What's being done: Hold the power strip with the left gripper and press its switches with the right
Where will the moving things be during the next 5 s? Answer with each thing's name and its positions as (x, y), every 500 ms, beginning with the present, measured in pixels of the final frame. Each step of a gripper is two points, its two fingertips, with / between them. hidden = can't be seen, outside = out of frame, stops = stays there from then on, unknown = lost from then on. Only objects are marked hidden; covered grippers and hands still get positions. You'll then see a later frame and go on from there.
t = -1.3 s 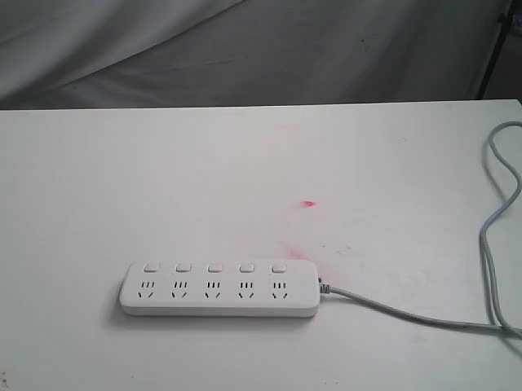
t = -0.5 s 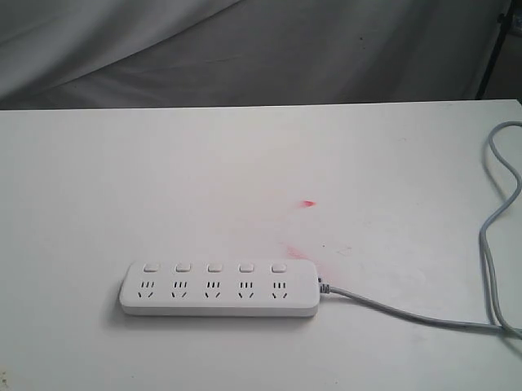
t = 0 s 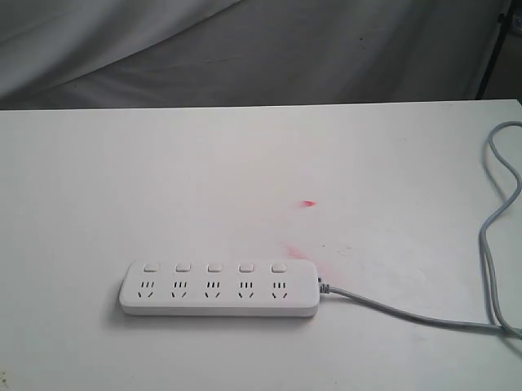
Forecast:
robot's left gripper: outside outside outside outside outside outside (1, 232)/outside (19, 188)/(13, 249) (86, 228)/(69, 284) (133, 248)/(116, 302) (146, 248)/(135, 301)

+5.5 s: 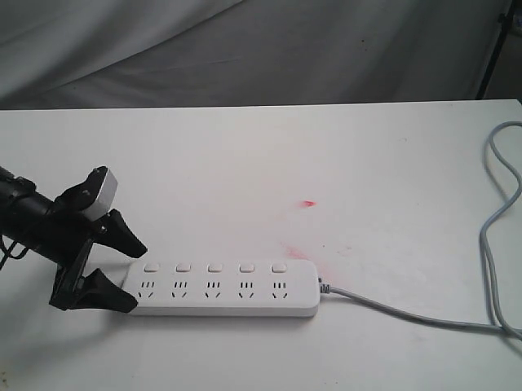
robot's right gripper: outside outside outside outside outside outside outside outside outside outside (334, 41)/(334, 41)

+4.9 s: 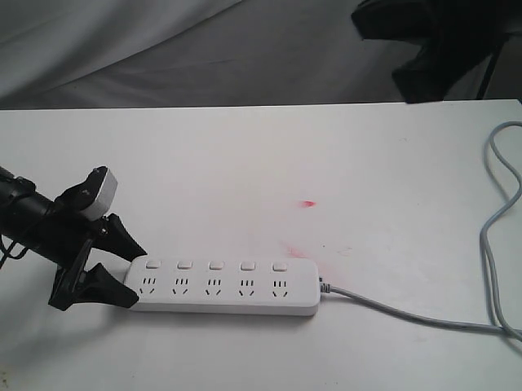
robot's right gripper: (355, 34)/(355, 34) (277, 125)/(277, 125) (237, 176)/(243, 160) (225, 208)/(242, 159) (193, 221)/(212, 170) (167, 237)/(183, 186) (134, 238)/(147, 190) (131, 251)/(144, 201) (132, 251)/(144, 202) (138, 260)/(149, 211) (143, 260)/(154, 212)

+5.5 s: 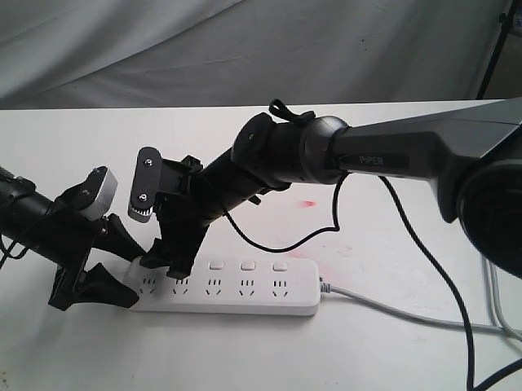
robot's right gripper: (136, 265)/(145, 214) (141, 265)/(150, 215) (145, 270)/(152, 220) (137, 264)/(146, 213) (127, 253)/(134, 198) (127, 258)/(133, 203) (166, 249)/(174, 199) (169, 261)/(177, 212) (172, 263)/(179, 215) (180, 267)/(186, 218) (177, 269)/(182, 219)

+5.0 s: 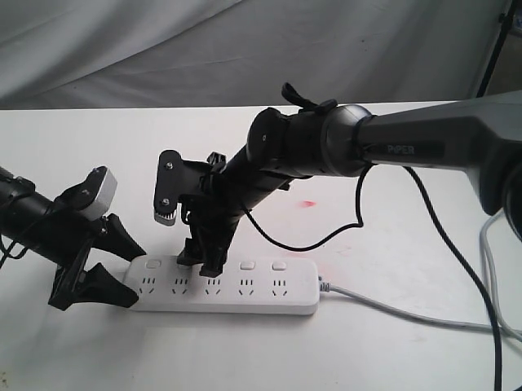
robot's right gripper: (177, 269)/(182, 219) (178, 269)/(185, 219) (164, 245)/(172, 192) (180, 248)/(186, 197) (202, 257)/(207, 209) (203, 266)/(209, 219) (207, 265)/(213, 218) (213, 270)/(217, 223) (211, 271)/(215, 223) (204, 250)/(208, 200) (215, 253)/(218, 204)

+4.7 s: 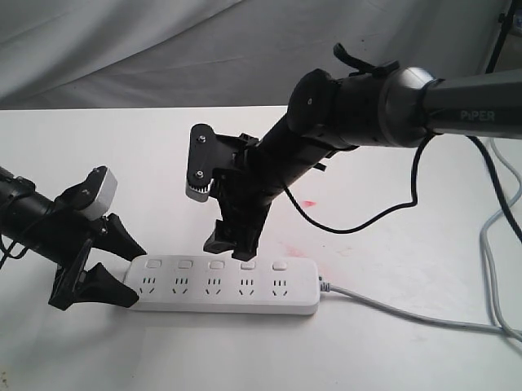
robot's right gripper: (204, 251)/(208, 200) (228, 253)/(231, 205) (230, 251)/(234, 202) (233, 257)/(238, 208) (235, 263)/(240, 215) (235, 267)/(240, 219) (244, 274)/(246, 226) (233, 251)/(238, 201) (234, 252)/(238, 202) (260, 252)/(263, 205) (266, 256)/(269, 209)

